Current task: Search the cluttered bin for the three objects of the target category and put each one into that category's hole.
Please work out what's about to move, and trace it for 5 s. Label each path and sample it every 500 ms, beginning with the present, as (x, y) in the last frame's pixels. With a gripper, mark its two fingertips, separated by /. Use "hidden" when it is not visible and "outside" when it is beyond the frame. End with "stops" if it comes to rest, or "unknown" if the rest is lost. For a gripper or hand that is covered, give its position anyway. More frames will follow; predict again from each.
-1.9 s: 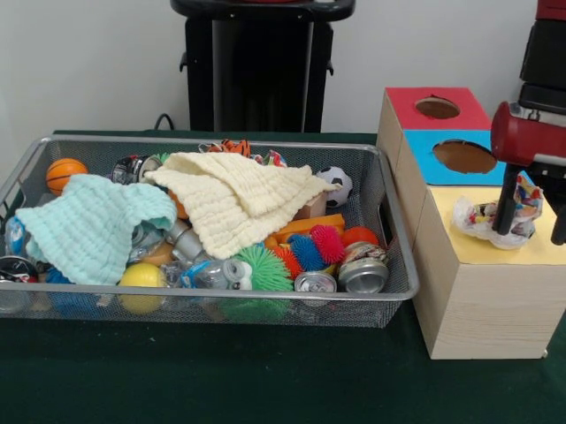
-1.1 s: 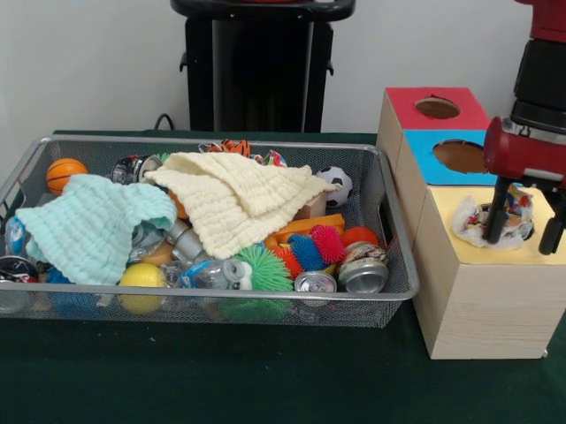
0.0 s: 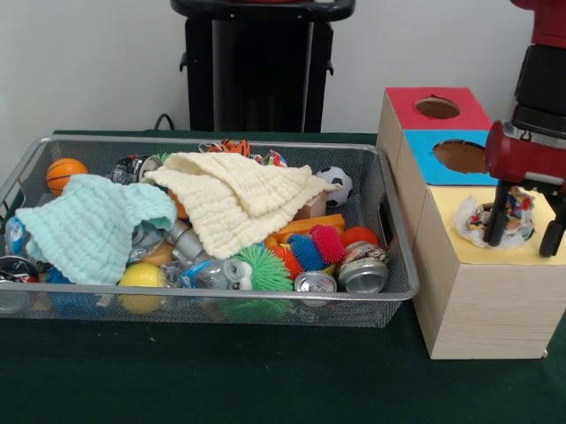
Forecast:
gripper: (536, 250)/(496, 242) (540, 249)/(500, 242) (540, 249)/(500, 242) (540, 249)/(500, 242) (540, 249)/(501, 242) (535, 244)/(496, 237) (531, 239)/(492, 231) (529, 236)/(490, 229) (528, 237)/(490, 229) (530, 238)/(491, 230) (535, 237)/(497, 230)

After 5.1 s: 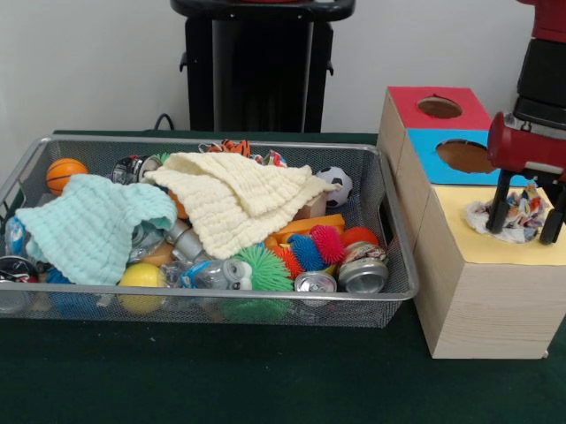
gripper: (537, 237)/(498, 229) (543, 236)/(504, 228) (545, 236)/(506, 228) (546, 237)/(507, 229) (552, 238)/(512, 231) outside/(536, 222) outside outside outside (503, 214)/(503, 214) (478, 196)/(478, 196)

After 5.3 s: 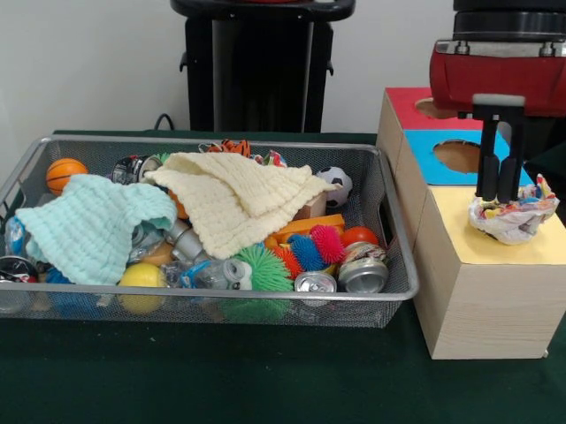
gripper: (491, 196)/(491, 196) (516, 206)/(516, 206) (496, 227)/(496, 227) (473, 241)/(473, 241) (471, 229)/(471, 229) (518, 218)/(518, 218) (536, 222)/(536, 222) (531, 225)/(531, 225) (509, 238)/(509, 238) (475, 250)/(475, 250) (460, 265)/(460, 265)

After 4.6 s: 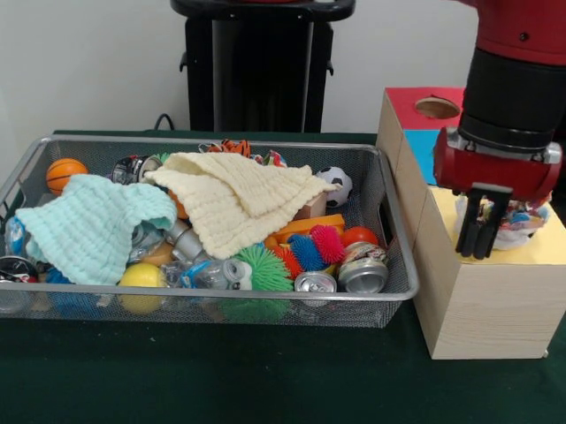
crumpled colorful paper: (502, 219) (510, 216) (510, 216) (510, 216) (510, 216) (510, 216) (509, 217) (506, 220) (510, 222) (516, 230) (514, 240)
gripper: (468, 254)/(468, 254) (460, 267)/(460, 267) (460, 258)/(460, 258) (474, 194)/(474, 194) (512, 169)/(512, 169) (529, 175)/(529, 175) (514, 210)/(514, 210) (493, 236)/(493, 236) (507, 227)/(507, 227) (500, 244)/(500, 244) (491, 268)/(491, 268)

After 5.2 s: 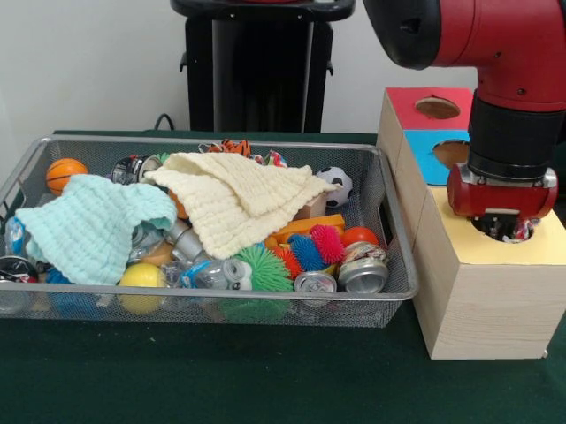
gripper: (486, 267)/(486, 267) (472, 250)/(472, 250) (477, 200)/(477, 200) (473, 158)/(473, 158) (400, 156)/(400, 156) (264, 176)/(264, 176) (205, 182)/(205, 182) (207, 121)/(207, 121) (199, 89)/(158, 83) (186, 97)/(147, 90) (170, 140)/(132, 132)

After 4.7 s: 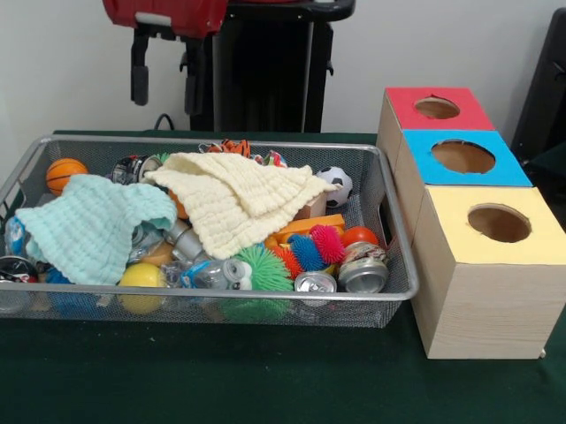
cream cloth: (237, 196) (237, 196) (237, 196) (237, 196) (237, 196) (237, 196) (237, 196) (236, 198) (228, 196) (220, 195) (217, 196)
light blue cloth: (93, 223) (93, 223) (93, 223) (93, 223) (93, 223) (93, 223) (93, 223) (93, 223) (82, 224) (76, 225) (73, 226)
small soccer ball: (333, 187) (333, 187) (333, 187) (333, 187) (333, 187) (333, 187) (333, 187) (335, 187) (341, 187) (345, 188) (347, 188)
gripper: (179, 111)/(140, 104) (168, 163)/(130, 155) (168, 192)/(130, 184) (214, 219)/(175, 213) (242, 249)/(204, 246) (218, 246)/(180, 241) (223, 214)/(188, 210) (211, 212)/(177, 208) (165, 221)/(134, 217) (140, 230)/(127, 228) (132, 229)/(132, 229)

